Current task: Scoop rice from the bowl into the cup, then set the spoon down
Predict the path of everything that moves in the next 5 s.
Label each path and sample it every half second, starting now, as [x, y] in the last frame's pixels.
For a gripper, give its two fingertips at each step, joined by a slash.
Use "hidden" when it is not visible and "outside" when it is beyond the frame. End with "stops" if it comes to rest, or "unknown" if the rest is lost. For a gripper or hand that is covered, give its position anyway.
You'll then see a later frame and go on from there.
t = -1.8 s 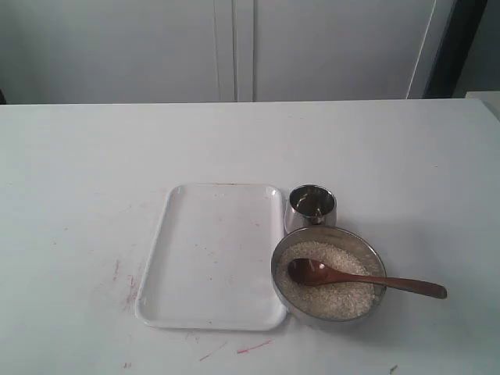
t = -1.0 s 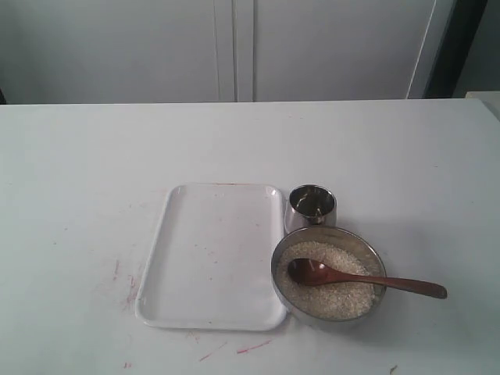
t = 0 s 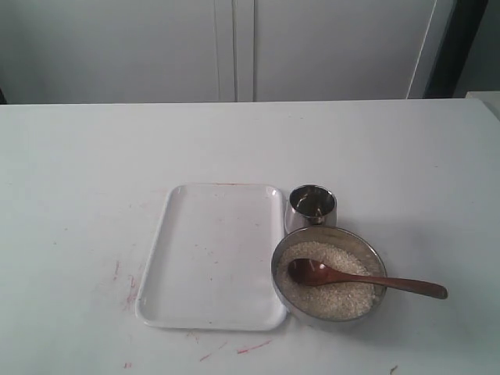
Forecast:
robot's right gripper: outside [403, 157]/[403, 157] [429, 266]/[429, 266] [438, 307]/[439, 289] [421, 323]/[414, 260] [408, 321]/[398, 260] [416, 324]/[411, 271] [405, 325]/[400, 274] [405, 319]/[401, 275] [408, 311]/[406, 275] [399, 303]/[400, 270]

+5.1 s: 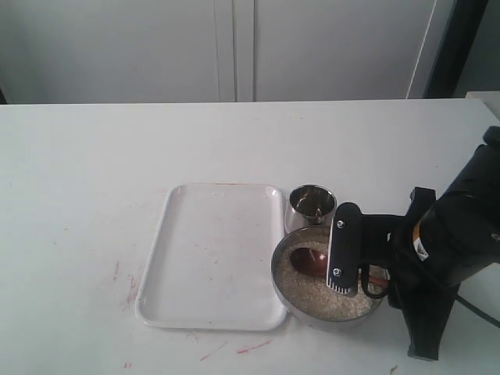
brown wooden spoon: [365, 276] [359, 282] [391, 244] [441, 200] [415, 218] [391, 225] [383, 236] [365, 253] [354, 264] [368, 266] [389, 262]
robot's right gripper: [399, 304]/[400, 270] [396, 300]/[397, 286] [444, 274]/[448, 259] outside [483, 200]/[480, 184] [429, 218]/[424, 204] [421, 227]/[415, 214] [415, 249]/[409, 236] [400, 271]/[397, 257] [413, 271]/[415, 256] [442, 287]/[446, 272]

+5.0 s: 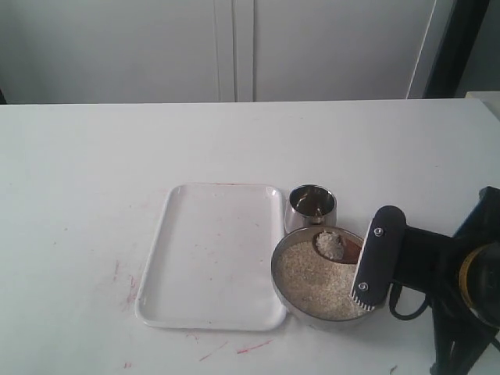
brown wooden spoon: [391, 265] [372, 225] [375, 200] [379, 198] [383, 185] [385, 185] [386, 184] [387, 182] [385, 178] [382, 174] [379, 171]
robot's right gripper: [442, 288]/[446, 273] [416, 251]/[420, 237] [415, 220]/[418, 207] [431, 213]/[432, 199] [424, 190]/[425, 177] [428, 191]/[427, 178] [432, 185]/[430, 172] [433, 176]/[431, 163] [428, 159]/[424, 146] [425, 148]/[419, 136] [422, 142]/[415, 130]

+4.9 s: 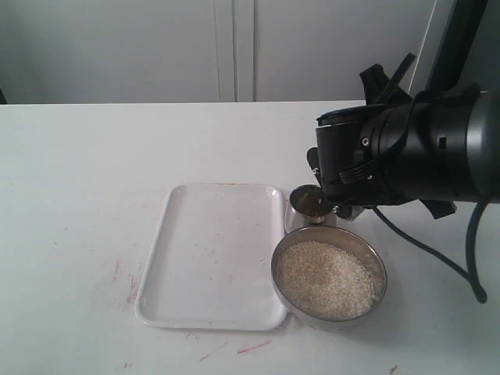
brown wooden spoon: [380, 172] [375, 168] [365, 170] [360, 170] [362, 169] [350, 187] [327, 218] [270, 226] [212, 219] [225, 238] [223, 245]
robot's right gripper: [425, 143]/[418, 131] [423, 125]/[416, 113] [409, 136]/[401, 125] [398, 131]/[389, 120] [399, 135]/[392, 124] [410, 149]/[409, 135] [392, 276]/[406, 267] [234, 221]/[249, 219] [200, 265]/[213, 266] [222, 277]/[235, 277] [217, 279]/[230, 279]

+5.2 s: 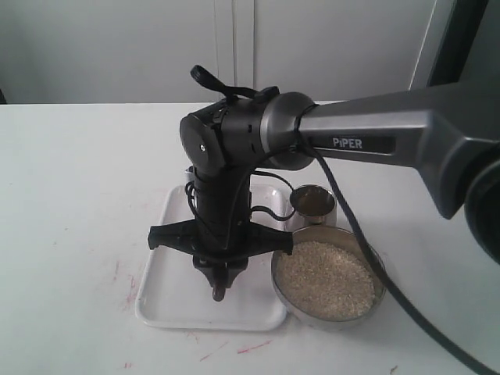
brown wooden spoon: [221, 246] [221, 249] [222, 256] stops
robot's right gripper: [215, 282]/[228, 283] [214, 284]/[229, 285] [207, 280]/[229, 281] [221, 245]/[225, 243] [300, 197]/[300, 197] [477, 302]/[477, 302] outside outside outside outside outside

